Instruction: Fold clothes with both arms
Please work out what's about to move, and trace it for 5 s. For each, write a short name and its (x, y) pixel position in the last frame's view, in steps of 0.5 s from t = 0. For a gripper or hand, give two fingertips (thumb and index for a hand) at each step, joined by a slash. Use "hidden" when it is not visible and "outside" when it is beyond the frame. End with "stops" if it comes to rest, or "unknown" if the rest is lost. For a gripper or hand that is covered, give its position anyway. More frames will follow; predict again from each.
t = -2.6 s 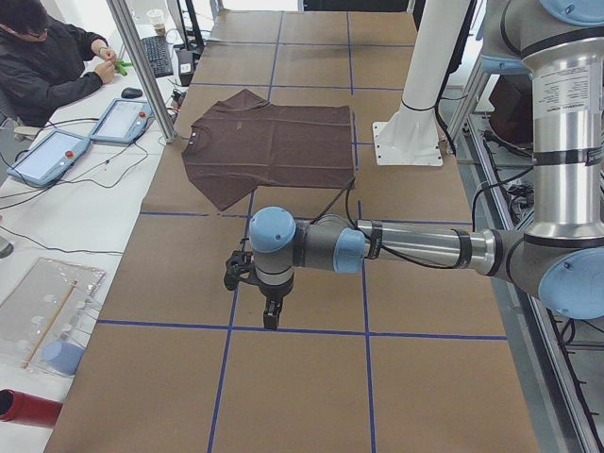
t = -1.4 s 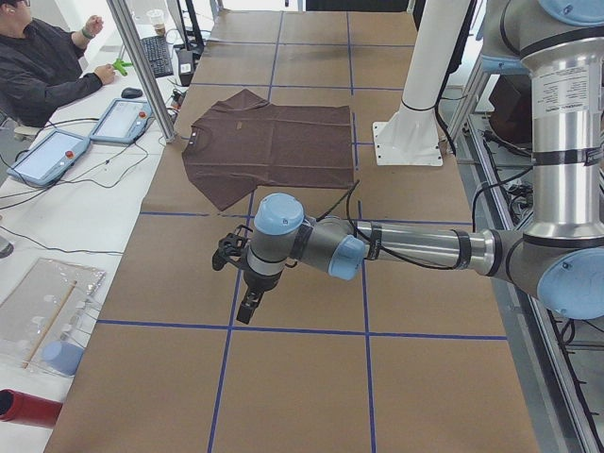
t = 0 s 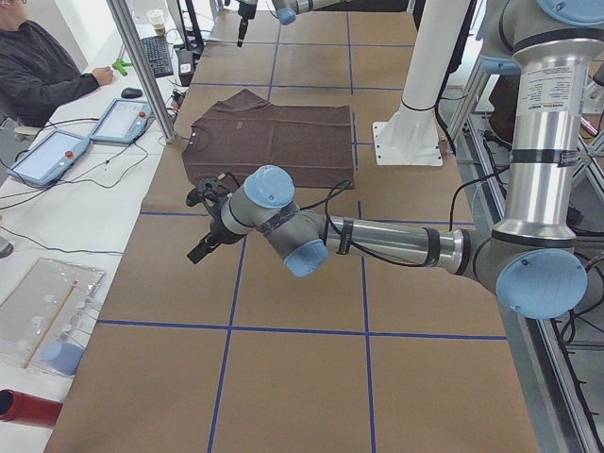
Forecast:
hand on the left: (108, 67)/(113, 71) (86, 76)/(91, 80) (64, 84)/(69, 90) (48, 100)/(53, 109) (32, 118)/(38, 129) (26, 124)/(33, 136) stops
robot's right gripper: (239, 47)/(240, 41) (235, 62)/(236, 57) (238, 73)/(239, 68) (242, 88)/(244, 83) (244, 92)/(245, 86) (244, 92)/(246, 87) (244, 93)/(246, 87) (244, 93)/(246, 88) (244, 93)/(245, 89) (242, 92)/(242, 91) (237, 93)/(237, 93)

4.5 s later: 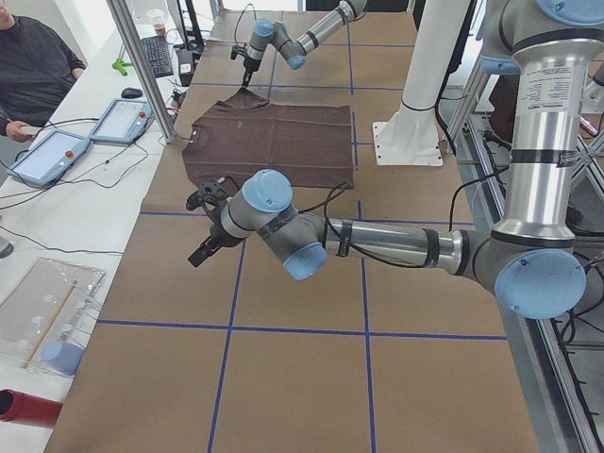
robot's left gripper: (195, 261)/(219, 239) (195, 261)/(220, 239) (195, 263)/(220, 241) (195, 263)/(220, 241) (194, 262)/(219, 240) (193, 233)/(217, 213) (198, 208)/(210, 188) (211, 204)/(214, 192) (217, 207)/(218, 196) (218, 210)/(219, 199) (219, 211)/(221, 201)
robot's right gripper: (242, 92)/(242, 91) (237, 93)/(237, 93) (236, 104)/(236, 104) (236, 110)/(236, 109) (233, 112)/(235, 109) (229, 89)/(232, 79) (237, 61)/(236, 51) stops

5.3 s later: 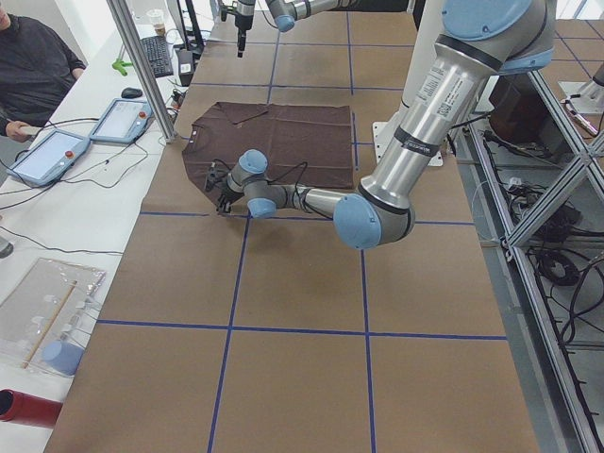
robot's left gripper: (219, 211)/(221, 201) (220, 204)/(220, 204) (220, 184)/(220, 184) (230, 160)/(230, 160) (234, 157)/(234, 156) (234, 161)/(233, 149) (249, 156)/(251, 137) (292, 160)/(293, 140) (328, 179)/(326, 162) (341, 187)/(339, 174) (348, 187)/(345, 175)
robot's right gripper: (239, 58)/(239, 48) (240, 58)/(239, 48) (240, 57)/(239, 48) (239, 57)/(239, 48) (240, 58)/(239, 48) (243, 64)/(244, 55) (271, 84)/(273, 77) (314, 95)/(317, 88) (324, 98)/(326, 90) stops

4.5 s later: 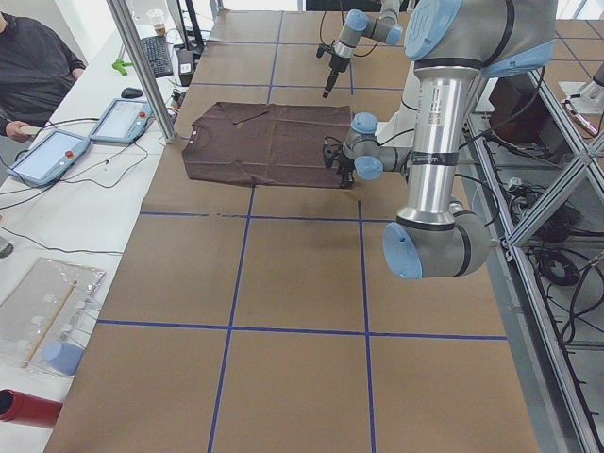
robot's left gripper: (341, 187)/(339, 174) (348, 187)/(345, 175) (350, 188)/(347, 176) (350, 189)/(348, 177) (350, 188)/(348, 182) (349, 185)/(349, 184) (349, 180)/(349, 179) (348, 177)/(348, 176) (348, 173)/(348, 173) stops
robot's right gripper: (324, 98)/(327, 90) (324, 98)/(326, 90) (324, 98)/(327, 91) (324, 98)/(327, 91) (324, 98)/(327, 91) (324, 99)/(327, 91) (323, 99)/(327, 92) (333, 105)/(336, 98) (337, 109)/(340, 101) stops

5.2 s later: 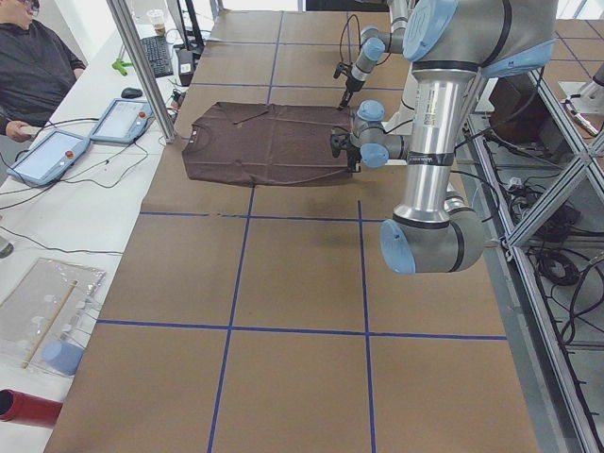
brown T-shirt: (268, 144) (268, 144) (268, 144) (268, 144) (268, 144) (269, 144) (271, 143) (273, 140) (283, 138) (291, 139) (280, 143)
robot's left gripper: (348, 171)/(348, 171) (348, 171)/(348, 170) (349, 171)/(349, 170) (349, 171)/(349, 170) (349, 170)/(349, 170) (349, 170)/(349, 170) (349, 170)/(349, 170) (351, 159)/(351, 159) (366, 130)/(366, 130) (360, 123)/(360, 122) (308, 131)/(308, 130)
robot's right gripper: (339, 111)/(341, 105) (341, 109)/(341, 109) (341, 110)/(342, 108) (343, 112)/(346, 105) (345, 112)/(347, 105) (345, 112)/(347, 107) (346, 109)/(346, 109) (346, 102)/(346, 102) (359, 74)/(359, 73) (359, 66)/(359, 66) (326, 66)/(326, 66)

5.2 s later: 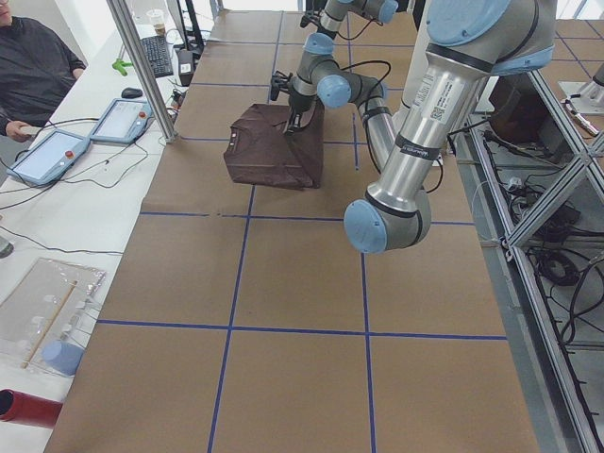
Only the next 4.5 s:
brown T-shirt: (276, 144) (270, 147) (267, 148) stops
robot's left gripper: (289, 135)/(289, 135) (249, 158)/(249, 158) (233, 172)/(233, 171) (231, 175)/(231, 175) (232, 175)/(237, 162) (271, 181)/(276, 163) (290, 185)/(291, 178) (290, 189)/(291, 182) stops
robot's right gripper: (311, 69)/(311, 69) (275, 90)/(275, 90) (252, 102)/(252, 101) (248, 103)/(248, 102) (246, 105)/(251, 97) (253, 100)/(257, 90) stops

